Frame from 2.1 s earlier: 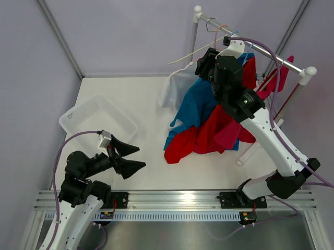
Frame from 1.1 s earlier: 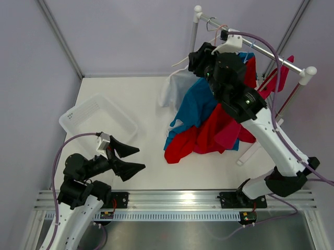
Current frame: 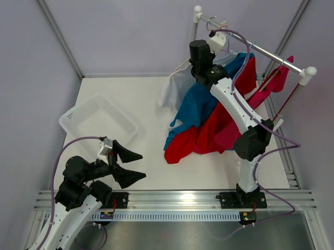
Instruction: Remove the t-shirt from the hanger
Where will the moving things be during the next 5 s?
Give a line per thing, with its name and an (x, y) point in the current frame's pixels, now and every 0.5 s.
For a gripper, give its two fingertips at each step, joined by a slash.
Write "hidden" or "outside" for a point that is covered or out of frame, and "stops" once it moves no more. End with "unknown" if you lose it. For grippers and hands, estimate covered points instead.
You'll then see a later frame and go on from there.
white t-shirt: (187, 86) (193, 83) (193, 87) (190, 93) (186, 100) (184, 106) (193, 105) (187, 99) (180, 99) (176, 97) (168, 99)
blue t-shirt: (201, 102) (202, 101) (205, 101) (208, 100) (211, 101) (211, 105) (211, 108) (210, 109) (211, 107) (210, 108) (206, 109)
pink wire hanger: (215, 56) (211, 52) (213, 54) (202, 69) (190, 86) (183, 96) (194, 92) (192, 86) (198, 108) (204, 121) (211, 134)
robot's left gripper: (142, 156)/(146, 174) (142, 157)/(146, 174) (143, 156)/(146, 173) (142, 156)/(146, 172) (142, 143)/(150, 153) (165, 150)/(175, 160) (178, 163)/(178, 163) (171, 178)/(171, 178) (167, 128)/(169, 128) (172, 108)/(173, 108) (132, 76)/(132, 76)
robot's right gripper: (198, 55)/(204, 58) (200, 57)/(201, 58) (203, 58)/(203, 58) (201, 62)/(201, 62) (179, 90)/(179, 90) (177, 98)/(177, 98) (188, 98)/(188, 98) (186, 83)/(186, 83) (196, 121)/(196, 121) (206, 137)/(206, 137) (215, 153)/(215, 153)

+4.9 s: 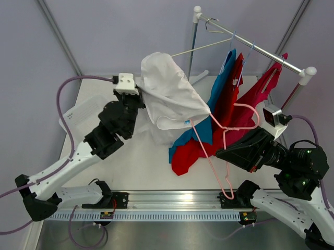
white t-shirt: (170, 98) (149, 102) (91, 76) (102, 109) (106, 125) (105, 126) stops
pink wire hanger: (211, 133) (207, 146) (215, 165) (206, 158) (199, 135) (194, 104) (187, 76) (201, 60) (207, 57) (207, 58) (212, 57)
robot's left gripper: (138, 83)/(139, 83) (127, 68)/(127, 68) (75, 40)/(75, 40) (83, 77)/(83, 77) (82, 104)/(89, 98) (88, 104)/(104, 96) (128, 137)/(140, 142) (137, 146)/(145, 157) stops
robot's right gripper: (216, 150)/(216, 150) (212, 162)/(212, 162) (224, 185)/(224, 185) (212, 176)/(212, 176) (197, 142)/(197, 142) (186, 102)/(186, 102) (179, 74)/(179, 74) (197, 58)/(197, 58) (200, 55)/(200, 55) (199, 57)/(203, 62) (205, 56)/(210, 61)

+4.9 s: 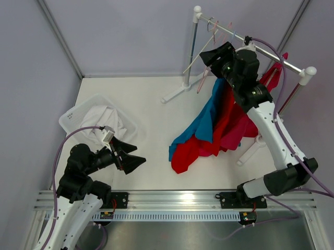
blue t-shirt: (207, 109) (205, 108) (206, 109) (206, 110) (203, 121) (181, 132) (164, 124) (162, 126) (165, 125) (174, 119) (166, 120)
red t-shirt: (213, 125) (213, 125) (213, 125) (213, 125) (215, 124) (217, 124) (216, 119) (217, 119) (217, 120) (216, 124) (216, 123)
pink wire hanger: (213, 57) (206, 57) (213, 58) (206, 58) (211, 56) (210, 56) (210, 53) (209, 55) stops
light blue wire hanger: (226, 65) (226, 65) (228, 65) (230, 67) (223, 84) (175, 114) (153, 90) (145, 91) (150, 86) (163, 71) (176, 106)
robot's left gripper: (137, 147)/(146, 158) (137, 147)/(146, 158) (137, 147)/(145, 158) (137, 147)/(146, 158) (138, 146)/(145, 156) (140, 149)/(145, 159) (140, 146)/(145, 154) (152, 153)/(155, 158) (159, 160)/(159, 160) (174, 175)/(174, 175) (165, 143)/(165, 144)
robot's right gripper: (202, 54)/(208, 61) (218, 64)/(226, 69) (220, 68)/(222, 69) (222, 66)/(222, 66) (217, 84)/(217, 84) (170, 122)/(170, 122) (143, 95)/(143, 95) (137, 95)/(137, 95) (142, 92)/(142, 92) (155, 63)/(155, 63) (170, 106)/(170, 106)

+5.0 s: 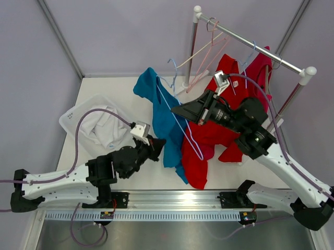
blue t-shirt: (165, 120) (178, 119) (177, 121) (163, 115) (103, 82) (96, 98) (102, 120) (104, 126) stops
red t-shirt: (216, 123) (216, 121) (217, 120) (218, 118) (210, 117) (210, 117) (210, 117) (210, 117) (210, 117) (210, 120) (211, 120)
light blue wire hanger: (177, 109) (201, 120) (205, 126) (216, 139) (224, 148) (217, 145) (212, 135) (216, 105) (215, 82) (221, 63) (219, 63)
robot's left gripper: (165, 139)/(165, 139) (147, 104)/(168, 106) (174, 88)/(174, 88) (134, 70)/(135, 70) (72, 22)/(72, 22) (68, 39)/(69, 39) (83, 97)/(84, 97) (81, 129)/(99, 120) (99, 129)/(117, 128) (131, 151)/(142, 160) (133, 152)/(143, 162)
robot's right gripper: (172, 108)/(172, 108) (198, 127)/(198, 127) (204, 139)/(204, 139) (221, 159)/(221, 159) (224, 161)/(224, 161) (213, 155)/(213, 155) (200, 138)/(200, 138) (203, 102)/(203, 102) (205, 79)/(205, 79) (213, 54)/(213, 54) (209, 58)/(209, 58)

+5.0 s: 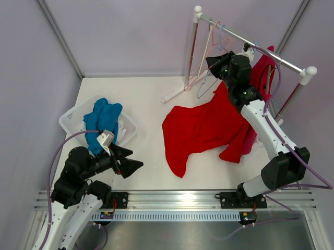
red t-shirt: (211, 120) (211, 119) (213, 116) (215, 116) (216, 116) (215, 115) (214, 113) (214, 106) (211, 120) (209, 124) (209, 124)
light blue wire hanger: (243, 75) (245, 75) (246, 75) (246, 76) (246, 76) (245, 76) (246, 73) (250, 70) (245, 102) (241, 105) (241, 105)
robot's left gripper: (133, 152)/(143, 162) (133, 152)/(143, 162) (133, 152)/(143, 162) (133, 152)/(143, 162) (134, 152)/(144, 162) (134, 152)/(144, 162) (134, 152)/(144, 161) (135, 149)/(145, 158) (147, 150)/(154, 161) (196, 169)/(206, 187) (225, 161)/(239, 179)
robot's right gripper: (208, 59)/(208, 59) (213, 67)/(223, 74) (239, 72)/(250, 75) (243, 75)/(254, 78) (250, 75)/(263, 78) (246, 79)/(251, 80) (243, 77)/(243, 77) (251, 70)/(251, 70) (244, 105)/(244, 105) (241, 108)/(241, 108) (240, 110)/(240, 110)

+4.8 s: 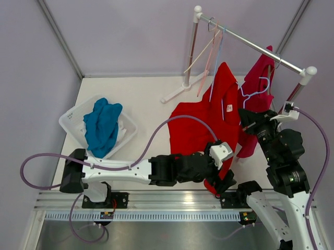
red t-shirt: (209, 125) (211, 121) (213, 116) (198, 119) (182, 120) (157, 118) (102, 91) (94, 91) (101, 116) (106, 122) (109, 124)
light blue wire hanger: (218, 64) (215, 63) (218, 59) (219, 56) stops
light blue wire hanger: (240, 104) (244, 105) (246, 110) (240, 119) (240, 132) (237, 147) (235, 161) (235, 162) (225, 145) (229, 129) (240, 107)
robot's left gripper: (222, 161)/(236, 181) (228, 166)/(228, 166) (207, 189)/(207, 189) (184, 163)/(184, 163) (170, 105)/(192, 111) (159, 100)/(160, 100) (78, 47)/(78, 47) (85, 69)/(85, 69) (82, 114)/(82, 114) (84, 135)/(91, 130) (85, 121)/(101, 110)
robot's right gripper: (240, 109)/(240, 109) (244, 110)/(244, 110) (252, 109)/(252, 109) (244, 112)/(244, 112) (246, 139)/(246, 139) (247, 151)/(247, 151) (251, 169)/(251, 169) (243, 162)/(243, 162) (229, 140)/(229, 140) (235, 127)/(235, 127) (244, 101)/(244, 101)

